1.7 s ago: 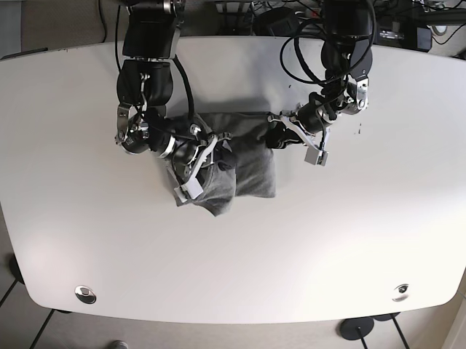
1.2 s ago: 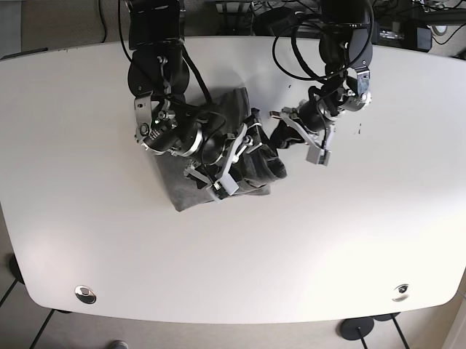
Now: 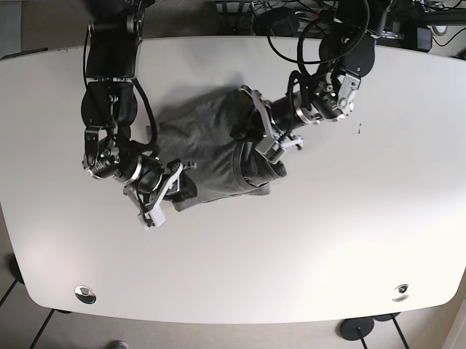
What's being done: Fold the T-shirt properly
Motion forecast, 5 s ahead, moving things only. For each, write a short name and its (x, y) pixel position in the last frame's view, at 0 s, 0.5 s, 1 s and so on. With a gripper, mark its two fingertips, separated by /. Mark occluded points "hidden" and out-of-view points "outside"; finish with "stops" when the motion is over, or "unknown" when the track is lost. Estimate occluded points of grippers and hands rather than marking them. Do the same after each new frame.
gray T-shirt: (217, 151) (218, 154) (222, 158) (227, 161) (253, 170) (292, 169) (437, 143) (457, 122) stops
robot's left gripper: (241, 144)/(239, 142) (235, 129)/(233, 128) (277, 192)/(275, 191) (264, 185)/(260, 183) (280, 198)/(253, 194) (299, 184)/(268, 173) outside/(450, 125) (449, 197)/(420, 180) (336, 212)/(302, 195) (324, 104)/(286, 95) (329, 73)/(296, 67)
robot's right gripper: (192, 193)/(182, 196) (194, 200)/(189, 201) (188, 158)/(183, 159) (162, 144)/(157, 145) (209, 121)/(205, 123) (185, 132)/(181, 134) (186, 132)/(181, 134) (177, 141)/(172, 143) (129, 163)/(124, 164) (125, 109)/(120, 110) (139, 88)/(134, 89)

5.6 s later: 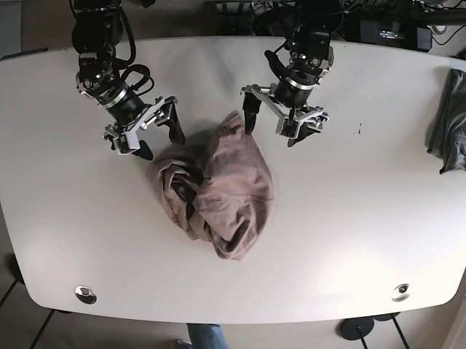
gray T-shirt: (454, 122) (454, 122) (454, 122) (454, 122) (454, 122) (454, 122) (454, 122) (454, 122) (443, 249) hidden hidden
mauve T-shirt: (217, 188) (218, 188) (206, 168) (194, 151) (192, 151) (193, 151) (194, 149) (193, 148) (193, 148) (191, 150) (187, 148)
robot's left gripper: (293, 147)/(256, 136) (335, 143)/(298, 139) (341, 144)/(305, 141) (339, 144)/(303, 141) (365, 154)/(327, 150) (381, 143)/(344, 143) (380, 144)/(343, 144) (380, 143)/(343, 142) (377, 138)/(341, 137) (379, 139)/(343, 138) (388, 139)/(355, 142)
robot's right gripper: (179, 146)/(151, 158) (242, 167)/(219, 185) (204, 115)/(202, 117) (199, 116)/(165, 136) (265, 114)/(243, 143) (280, 167)/(258, 195) (279, 143)/(260, 171) (294, 144)/(274, 176) (283, 137)/(263, 164) (270, 148)/(249, 173) (254, 167)/(252, 169)

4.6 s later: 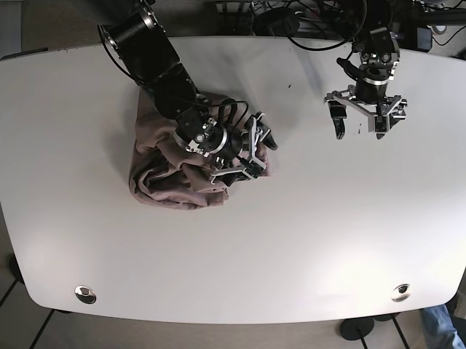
mauve T-shirt: (191, 151) (186, 148) (242, 199) (253, 236) (262, 269) (258, 281) (256, 284) (254, 282) (246, 274) (236, 264) (229, 259)
robot's left gripper: (382, 141)/(346, 141) (395, 144)/(362, 148) (378, 138)/(344, 133) (334, 156)/(300, 146) (290, 191)/(255, 180) (266, 207)/(231, 199) (261, 217)/(228, 211) (261, 220)/(260, 220) (356, 247)/(355, 247) (389, 281)/(386, 280) (261, 204)/(241, 190)
robot's right gripper: (269, 150)/(249, 174) (255, 173)/(252, 175) (298, 280)/(296, 283) outside outside outside outside outside outside outside outside

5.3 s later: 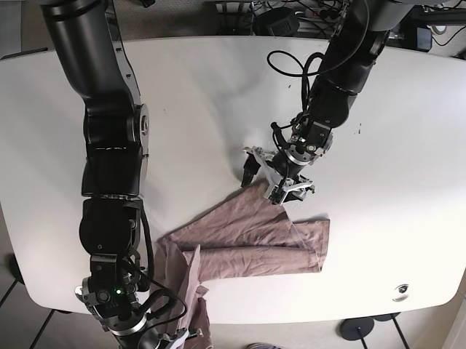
mauve T-shirt: (229, 260) (227, 266) (246, 244) (261, 262) (268, 283) (250, 227) (251, 186) (262, 161) (262, 158) stops
robot's left gripper: (277, 209)/(250, 194) (284, 213)/(283, 212) (358, 234)/(357, 233) (401, 323)/(400, 323) outside (399, 219)/(398, 219) (427, 122)/(426, 122) (438, 109)/(437, 109) (423, 113)/(422, 112) (422, 113)/(421, 112) (419, 114)/(417, 114)
robot's right gripper: outside outside (113, 321)/(109, 321) (121, 317)/(118, 317) outside (115, 192)/(113, 191) (124, 137)/(122, 136) (132, 116)/(117, 115) (217, 82)/(197, 103) (216, 94)/(203, 107) (211, 100)/(210, 101)

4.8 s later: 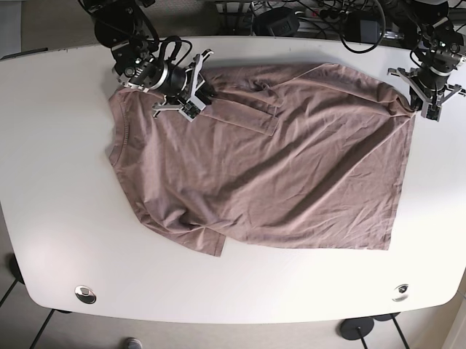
mauve T-shirt: (262, 157) (262, 157) (262, 157) (262, 157) (262, 157) (262, 157) (261, 158) (261, 158) (260, 157) (259, 161) (255, 172)
robot's left gripper: (419, 114)/(417, 114) (415, 114)/(414, 114) (416, 117)/(415, 116) (414, 111)/(413, 111) (414, 112)/(413, 111) (414, 113)/(413, 112) (418, 143)/(416, 143) (417, 142)/(416, 142) (418, 141)/(416, 141) (419, 143)/(418, 143) (399, 170)/(398, 170)
robot's right gripper: (212, 99)/(208, 103) (211, 99)/(210, 100) (223, 83)/(200, 105) (259, 108)/(241, 126) (251, 119)/(250, 121) (232, 121)/(230, 122) (220, 115)/(197, 128) (254, 101)/(230, 121) (228, 118)/(227, 119) (163, 130)/(161, 130) (140, 174)/(139, 175)

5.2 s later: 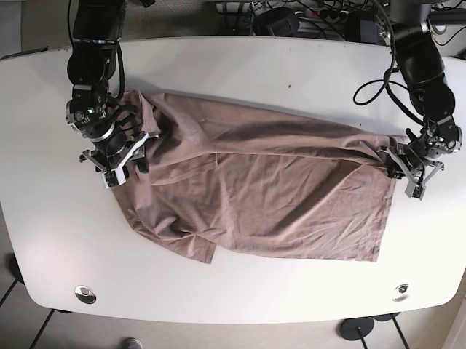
mauve T-shirt: (252, 179) (252, 179) (256, 176) (260, 174) (263, 171) (270, 167) (271, 139) (271, 127) stops
robot's left gripper: (396, 181)/(395, 181) (419, 157)/(401, 152) (394, 156)/(389, 155) (411, 142)/(406, 142) (412, 142)/(406, 141) (422, 132)/(416, 132) (430, 76)/(425, 76) (443, 104)/(428, 101) (438, 143)/(423, 142) (437, 163)/(423, 164) (440, 168)/(426, 171)
robot's right gripper: (143, 173)/(127, 176) (158, 112)/(130, 118) (140, 113)/(138, 114) (120, 116)/(101, 121) (130, 86)/(103, 88) (134, 90)/(132, 90) (125, 58)/(123, 59) (126, 67)/(99, 75) (127, 128)/(102, 135) (164, 188)/(140, 196) (180, 192)/(173, 194)

